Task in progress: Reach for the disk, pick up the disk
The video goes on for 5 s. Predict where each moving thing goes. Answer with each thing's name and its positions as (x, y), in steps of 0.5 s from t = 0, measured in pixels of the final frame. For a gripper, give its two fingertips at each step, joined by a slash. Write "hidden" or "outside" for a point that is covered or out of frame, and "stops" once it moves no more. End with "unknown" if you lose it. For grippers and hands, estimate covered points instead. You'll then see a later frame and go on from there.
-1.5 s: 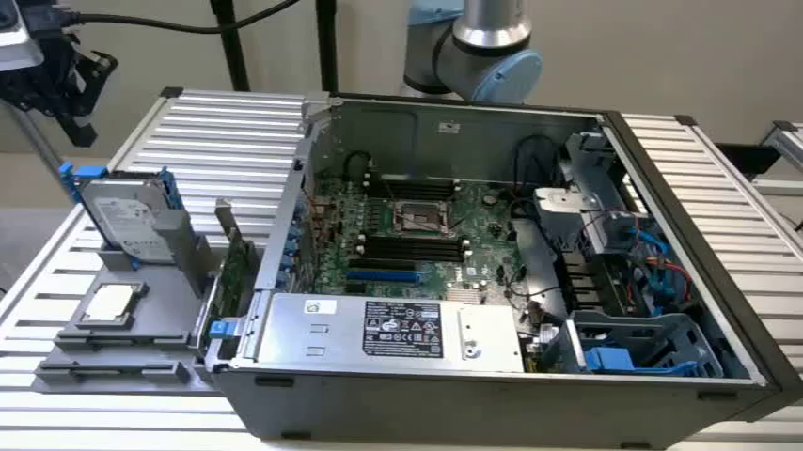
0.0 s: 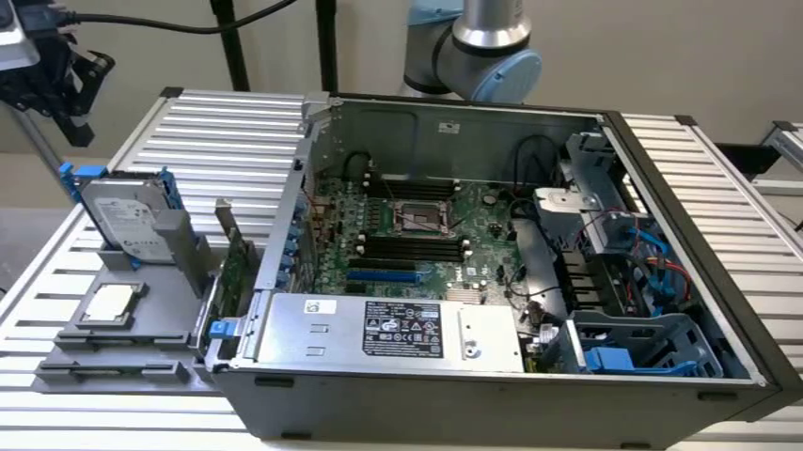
black robot gripper: (79, 143)/(89, 137) (75, 143)/(85, 137) (71, 143)/(81, 137) (67, 143)/(77, 137) stops

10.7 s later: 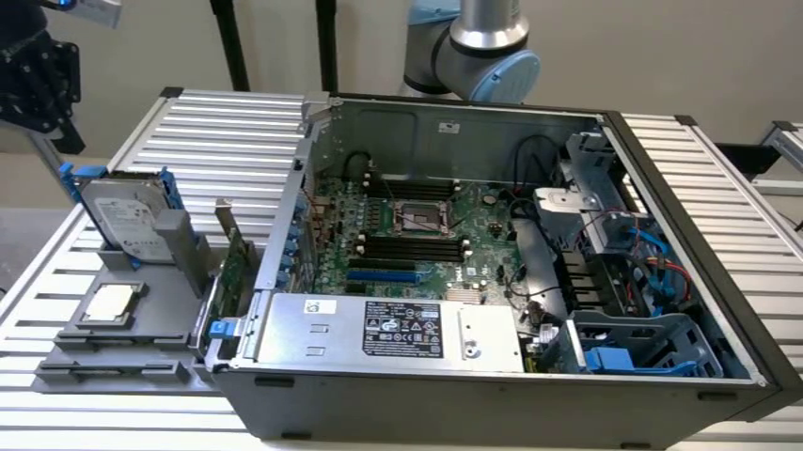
black robot gripper: (70, 153)/(80, 147) (70, 155)/(83, 145) (70, 158)/(85, 143) (70, 160)/(87, 142) (70, 167)/(91, 142) (72, 174)/(94, 146) (77, 180)/(98, 153) (81, 186)/(102, 159) (84, 192)/(105, 164) (89, 199)/(109, 172) (91, 204)/(111, 176)

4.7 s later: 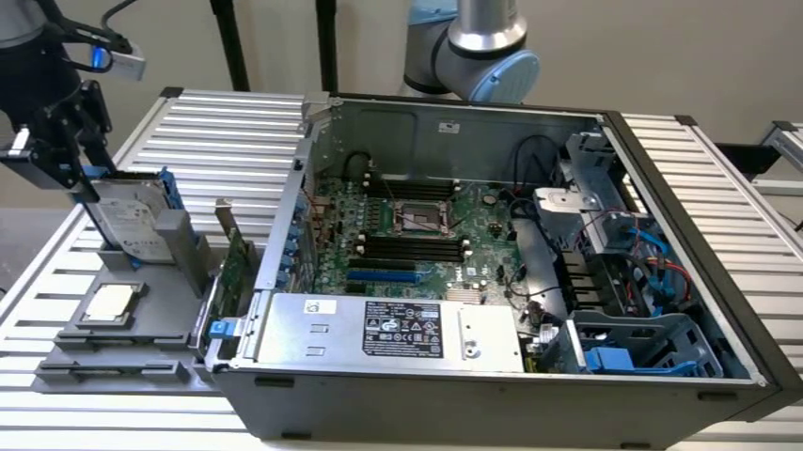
black robot gripper: (90, 202)/(110, 174) (92, 206)/(112, 178) (93, 208)/(113, 181) (94, 209)/(114, 182) (95, 209)/(114, 183) (97, 208)/(110, 188) (99, 207)/(107, 193) stops

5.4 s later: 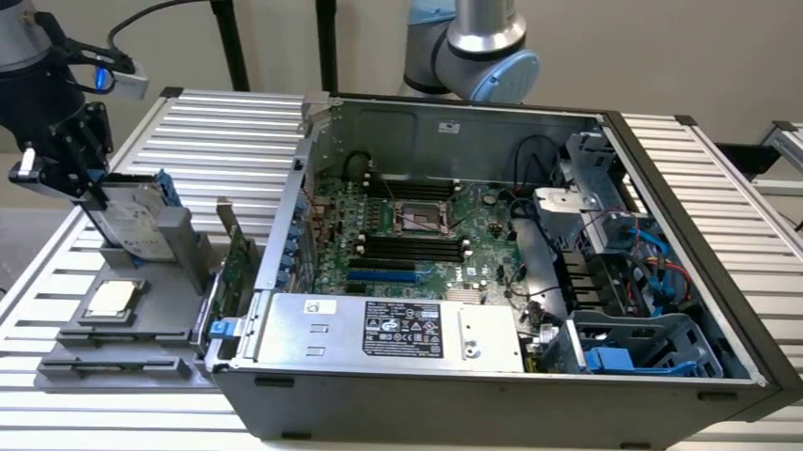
hard disk in blue caddy: (132, 217) (132, 217) (132, 217) (132, 216) (131, 214) (127, 207) (121, 196) (114, 183) (110, 167) (108, 151) (114, 134)
black robot gripper: (95, 209)/(102, 198) (95, 209)/(102, 198) (95, 209)/(101, 198) (95, 208)/(101, 197) (93, 207)/(100, 195) (90, 199)/(96, 188) (82, 185)/(88, 174) (72, 170)/(79, 158) (63, 153)/(71, 141) (59, 135)/(66, 124) (63, 116)/(71, 104)

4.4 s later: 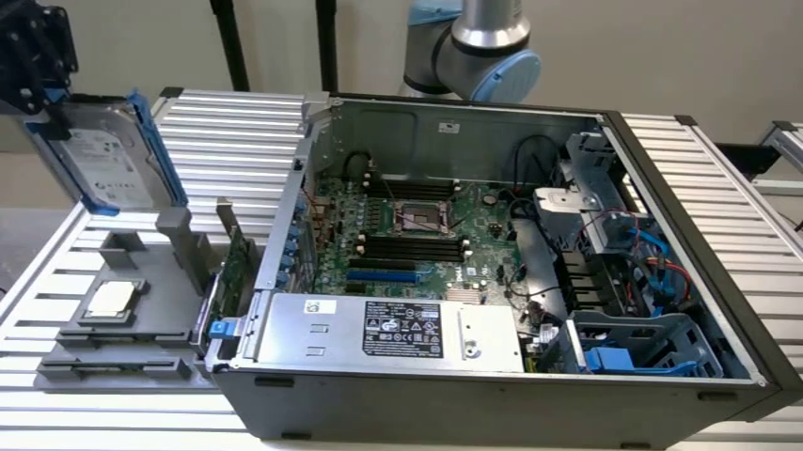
hard disk in blue caddy: (107, 154) (113, 138) (122, 122) (136, 106) (151, 91) (166, 76) (187, 67) (209, 63) (233, 63) (261, 68) (287, 74)
black robot gripper: (58, 139)/(65, 128) (62, 119)/(70, 108) (71, 101)/(79, 90) (87, 84)/(93, 72) (102, 66)/(108, 55) (119, 50)/(124, 39) (141, 41)/(145, 29) (162, 36)/(166, 25) (187, 36)/(190, 24) (217, 40)/(220, 29) (245, 46)/(247, 34)

